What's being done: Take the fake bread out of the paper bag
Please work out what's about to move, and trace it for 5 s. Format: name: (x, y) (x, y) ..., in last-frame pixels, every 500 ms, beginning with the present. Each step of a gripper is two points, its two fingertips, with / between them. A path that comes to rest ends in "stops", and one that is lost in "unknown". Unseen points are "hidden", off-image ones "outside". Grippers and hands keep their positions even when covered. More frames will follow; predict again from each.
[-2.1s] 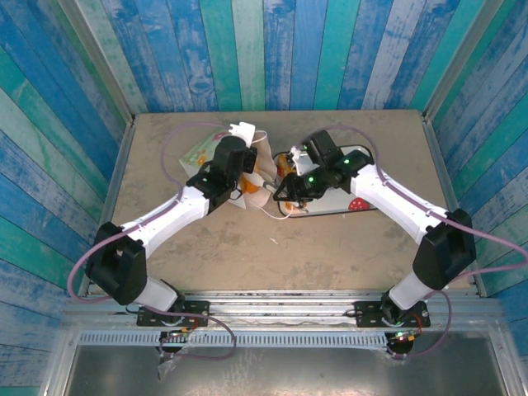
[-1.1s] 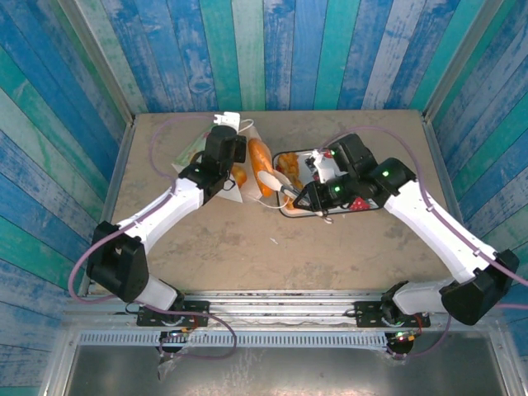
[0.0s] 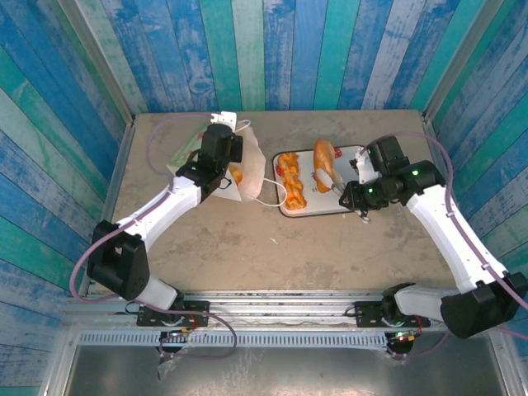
white-tipped tongs: (338, 191) (340, 195) (342, 197) (336, 196) (330, 194) (327, 195) (325, 196) (323, 198) (323, 193) (288, 193) (265, 195)
oval bread loaf: (324, 166) (325, 174) (326, 179) (320, 179) (315, 179) (313, 180) (312, 182) stops
robot's right gripper: (341, 202)/(350, 202) (342, 206)/(351, 206) (343, 210)/(352, 209) (341, 210)/(350, 209) (330, 205)/(339, 203) (327, 211)/(338, 207) (325, 210)/(338, 206) (325, 210)/(339, 205) (326, 204)/(339, 200) (288, 204)/(297, 201) (267, 205)/(275, 205)

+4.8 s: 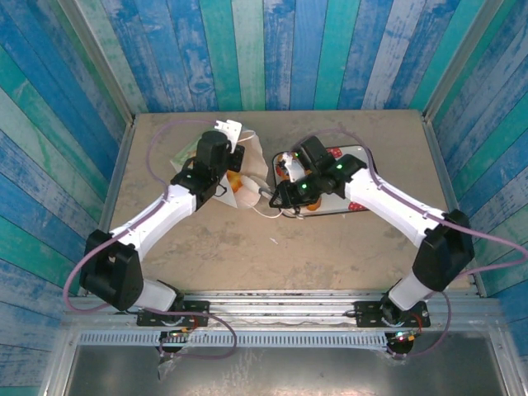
white-tipped tongs: (268, 194) (262, 196) (255, 196) (251, 194) (252, 193) (260, 190) (269, 187) (280, 189) (314, 183) (338, 177) (346, 176)
square toast slice: (231, 178) (231, 178) (231, 177) (230, 175) (229, 175) (233, 179) (239, 173) (249, 171) (287, 158) (318, 151) (331, 154)
robot's right gripper: (271, 205)/(279, 204) (264, 207)/(275, 207) (258, 205)/(268, 206) (252, 203)/(263, 204) (255, 203)/(263, 204) (260, 201)/(267, 201) (269, 195)/(276, 195) (278, 197)/(284, 196) (304, 197)/(310, 197) (342, 181)/(347, 184) (344, 178)/(348, 182)

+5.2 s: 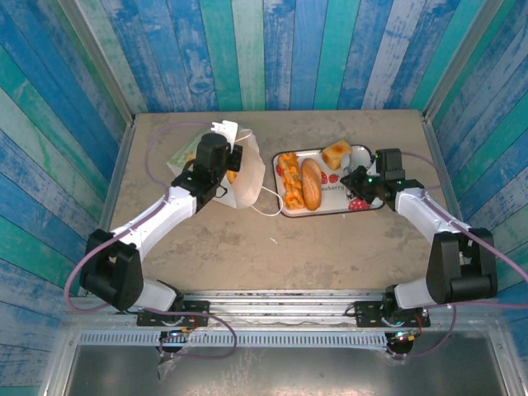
white-tipped tongs: (350, 176) (344, 176) (341, 177) (340, 181) (340, 185) (336, 193) (333, 193) (332, 190) (326, 184) (277, 191) (260, 201)
small croissant: (227, 174) (227, 174) (228, 174) (228, 174) (228, 174) (228, 174) (228, 174) (228, 175) (226, 180) (225, 185) (225, 186)
robot's left gripper: (232, 141)/(232, 141) (233, 141)/(233, 141) (233, 141)/(233, 141) (233, 141)/(233, 141) (233, 141)/(233, 141) (233, 141)/(233, 141) (233, 141)/(233, 141) (233, 142)/(233, 142) (233, 147)/(233, 147) (230, 153)/(230, 153) (231, 153)/(231, 153)
robot's right gripper: (342, 180)/(346, 185) (338, 181)/(342, 185) (335, 183)/(340, 188) (335, 186)/(341, 192) (334, 190)/(341, 196) (329, 199)/(335, 202) (326, 198)/(332, 201) (326, 196)/(331, 199) (324, 191)/(330, 193) (274, 204)/(279, 204) (259, 212)/(268, 211)

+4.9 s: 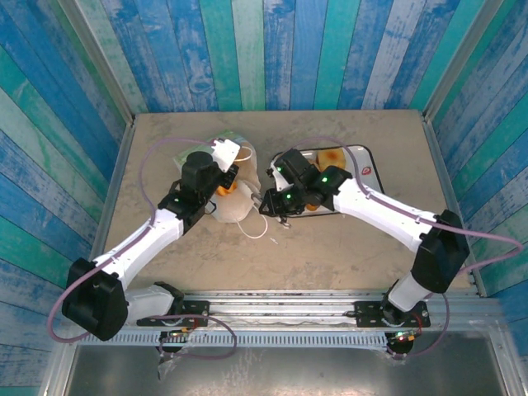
white-tipped tongs: (261, 201) (256, 200) (252, 198) (251, 197) (264, 197) (276, 196) (293, 196) (328, 196) (356, 196) stops
small croissant: (225, 186) (225, 186) (224, 186) (226, 186) (237, 183) (248, 181) (264, 179) (304, 179) (336, 179) (335, 182) (334, 186)
robot's right gripper: (261, 211)/(269, 210) (252, 211)/(263, 209) (252, 211)/(264, 209) (251, 207)/(261, 206) (252, 207)/(259, 206) (265, 204)/(272, 203) (294, 209)/(300, 208) (339, 208)/(346, 210) (352, 205)/(357, 209) stops

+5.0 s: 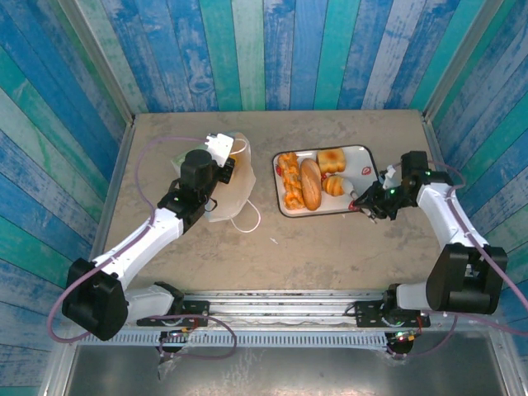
paper bag: (217, 176) (218, 176) (219, 176) (219, 176) (219, 176) (219, 176) (219, 176) (219, 176) (221, 173) (223, 171) (225, 167)
white-tipped tongs: (357, 199) (358, 188) (364, 187) (363, 195) (355, 204) (347, 207) (348, 205) (317, 196) (284, 193) (257, 190) (251, 187)
robot's right gripper: (354, 205)/(360, 209) (354, 193)/(362, 200) (360, 190)/(367, 196) (361, 213)/(367, 216) (349, 216)/(355, 219) (344, 213)/(349, 216) (345, 213)/(350, 215) (314, 207)/(321, 207) (273, 211)/(279, 210) (257, 200)/(265, 198) (253, 199)/(261, 196)

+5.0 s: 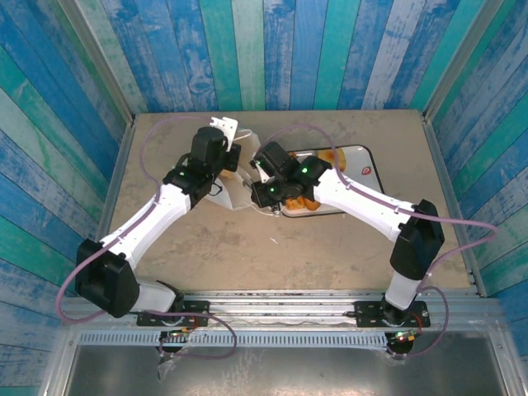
paper bag: (225, 167) (221, 169) (226, 175) (225, 178) (226, 177) (224, 174) (226, 176) (224, 173) (224, 172) (229, 173) (229, 172)
white-tipped tongs: (251, 187) (248, 187) (255, 198) (250, 189) (248, 190) (246, 187) (248, 194) (246, 188) (246, 186) (250, 194) (250, 192)
golden bread roll: (225, 166) hidden (238, 165) (238, 167) (238, 166) (236, 163) (238, 162) (236, 159) (236, 157) (242, 159) (242, 158)
robot's left gripper: (231, 141)/(231, 141) (236, 150)/(236, 150) (235, 149)/(235, 149) (238, 152)/(238, 152) (238, 151)/(238, 151) (233, 149)/(233, 149) (237, 150)/(237, 150) (234, 148)/(234, 148) (233, 147)/(233, 147) (239, 152)/(239, 152) (240, 150)/(240, 150)
robot's right gripper: (253, 199)/(261, 196) (253, 203)/(262, 198) (262, 212)/(270, 207) (255, 204)/(267, 198) (254, 207)/(266, 200) (254, 204)/(266, 197) (257, 211)/(269, 203) (255, 206)/(267, 198) (257, 202)/(267, 196) (259, 211)/(269, 204) (258, 208)/(269, 199)

